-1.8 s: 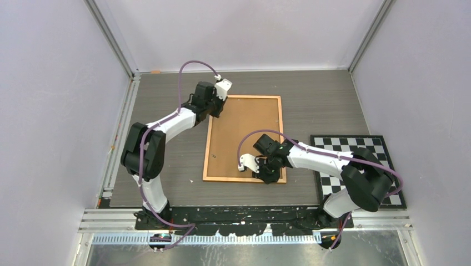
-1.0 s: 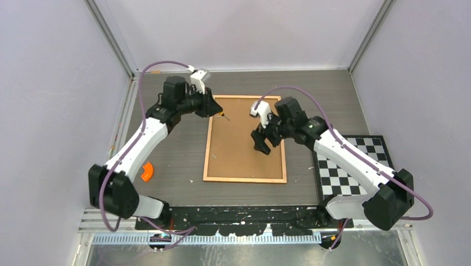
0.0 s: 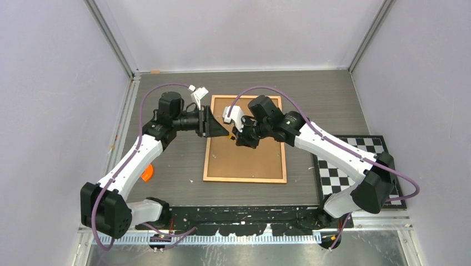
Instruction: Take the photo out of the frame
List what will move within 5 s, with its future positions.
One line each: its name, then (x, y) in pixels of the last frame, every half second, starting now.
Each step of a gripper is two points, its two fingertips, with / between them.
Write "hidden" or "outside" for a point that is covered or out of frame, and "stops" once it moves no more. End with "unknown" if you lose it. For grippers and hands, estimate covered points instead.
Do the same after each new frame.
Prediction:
orange-handled screwdriver: (232, 137) (231, 141) (232, 143) (217, 130) (213, 126) (213, 126) (213, 127) (213, 127) (211, 126) (200, 123) (188, 120)
robot's left gripper: (225, 131)/(229, 132) (225, 134)/(229, 135) (228, 140)/(229, 140) (211, 126)/(213, 125) (208, 124)/(209, 123) (207, 125)/(209, 124) (207, 125)/(209, 124) (207, 125)/(209, 124) (206, 124)/(207, 124) (180, 117)/(181, 115) (174, 118)/(176, 116)
robot's right gripper: (237, 143)/(237, 143) (239, 148)/(239, 147) (240, 149)/(240, 149) (263, 129)/(279, 121) (279, 132)/(293, 132) (280, 138)/(286, 138) (278, 133)/(279, 133) (276, 127)/(277, 126) (266, 108)/(272, 102) (235, 143)/(243, 133) (227, 162)/(235, 152)

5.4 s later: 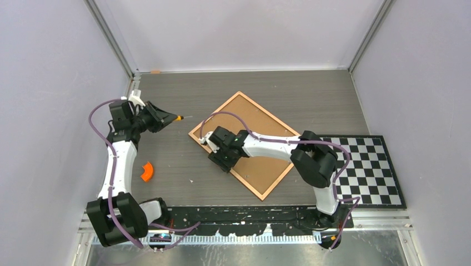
wooden picture frame: (250, 140) (238, 142) (230, 143) stops
orange-handled screwdriver: (179, 118) (178, 119) (176, 123) (178, 135) (181, 140) (181, 141) (181, 144) (181, 145) (182, 143) (183, 145) (184, 147)
robot's left gripper: (174, 118)/(175, 116) (173, 118)/(174, 116) (169, 121)/(171, 120) (177, 134)/(180, 135) (182, 138)/(184, 140) (182, 137)/(184, 139) (184, 140)/(186, 142) (182, 142)/(184, 144) (183, 137)/(186, 139) (184, 139)/(186, 141) (186, 143)/(188, 145)
robot's right gripper: (224, 170)/(230, 162) (224, 172)/(225, 172) (232, 176)/(232, 174) (238, 180)/(239, 167) (243, 181)/(244, 170) (242, 179)/(243, 173) stops

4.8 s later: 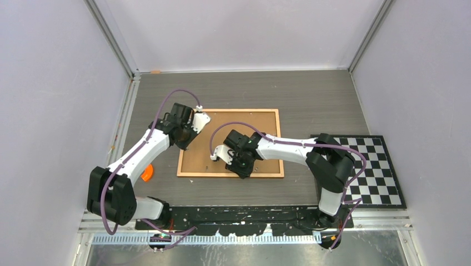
wooden picture frame: (231, 143) (231, 143) (232, 142) (241, 136) (241, 136) (241, 136) (239, 138) (236, 140) stops
orange-handled screwdriver: (184, 147) (185, 147) (186, 146) (188, 144) (190, 142) (189, 140) (189, 139) (188, 139) (185, 138) stops
robot's left gripper: (185, 143)/(187, 145) (187, 142)/(189, 144) (188, 141)/(190, 142) (189, 141)/(191, 143) (190, 138)/(192, 139) (187, 136)/(190, 137) (187, 135)/(190, 137) (187, 135)/(189, 137) (184, 135)/(187, 136) (177, 135)/(180, 135) (178, 135)/(181, 134)
robot's right gripper: (242, 177)/(243, 174) (242, 177)/(243, 174) (242, 177)/(243, 173) (256, 166)/(258, 159) (277, 136)/(292, 129) (286, 147)/(295, 146) (285, 142)/(285, 141) (278, 125)/(280, 123) (263, 116)/(271, 106) (229, 167)/(236, 155) (219, 190)/(225, 177)

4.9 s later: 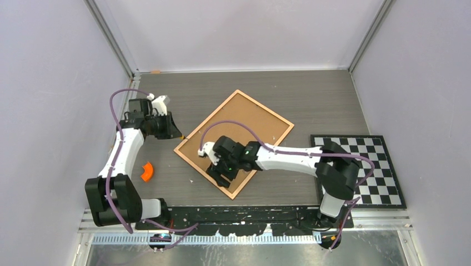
wooden picture frame: (235, 141) (235, 141) (244, 138) (245, 139) (235, 144) (231, 146) stops
orange-handled screwdriver: (183, 137) (183, 137) (183, 138) (186, 139) (193, 142) (194, 150) (191, 157) stops
robot's left gripper: (178, 135)/(181, 134) (178, 135)/(181, 134) (178, 135)/(180, 134) (187, 136)/(189, 137) (192, 139)/(194, 141) (194, 147)/(196, 149) (191, 154)/(192, 156) (192, 157)/(194, 159) (193, 155)/(195, 157) (194, 152)/(196, 154) (197, 153)/(199, 155)
robot's right gripper: (219, 185)/(225, 172) (218, 188)/(221, 179) (235, 187)/(235, 181) (253, 188)/(251, 183) (254, 193)/(252, 188) (257, 191)/(254, 183) stops

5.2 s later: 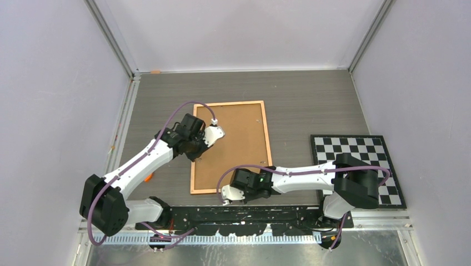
orange-handled screwdriver: (194, 158) (195, 145) (195, 133) (196, 124) stops
robot's left gripper: (198, 153)/(200, 155) (201, 154)/(203, 156) (196, 129)/(198, 132) (198, 119)/(200, 121) (197, 120)/(199, 122) (197, 121)/(199, 123) (198, 121)/(200, 123) (202, 122)/(204, 124) (198, 121)/(200, 123) stops

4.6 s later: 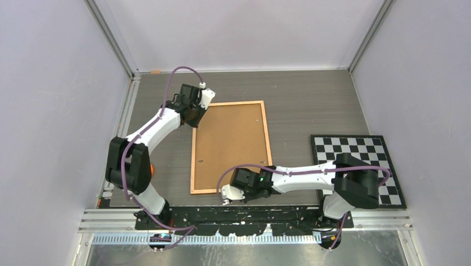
wooden picture frame: (231, 146) (231, 146) (231, 146) (231, 146) (231, 146) (231, 146) (231, 146) (231, 146) (230, 146) (230, 146) (244, 157)
orange-handled screwdriver: (194, 124) (194, 125) (196, 125) (198, 125) (200, 123) (206, 121) (200, 119) (197, 128) stops
robot's left gripper: (195, 121)/(197, 122) (196, 122)/(198, 124) (197, 122)/(199, 124) (198, 121)/(200, 123) (200, 119)/(202, 121) (207, 118)/(209, 119) (199, 113)/(202, 114) (196, 123)/(199, 124) stops
robot's right gripper: (257, 190)/(255, 186) (257, 190)/(255, 186) (257, 190)/(255, 186) (257, 190)/(255, 186) (257, 190)/(255, 186) (257, 190)/(255, 185) (251, 169)/(255, 155) (266, 141)/(278, 138) (266, 147)/(276, 146) (267, 146)/(268, 146) (275, 140)/(276, 139)

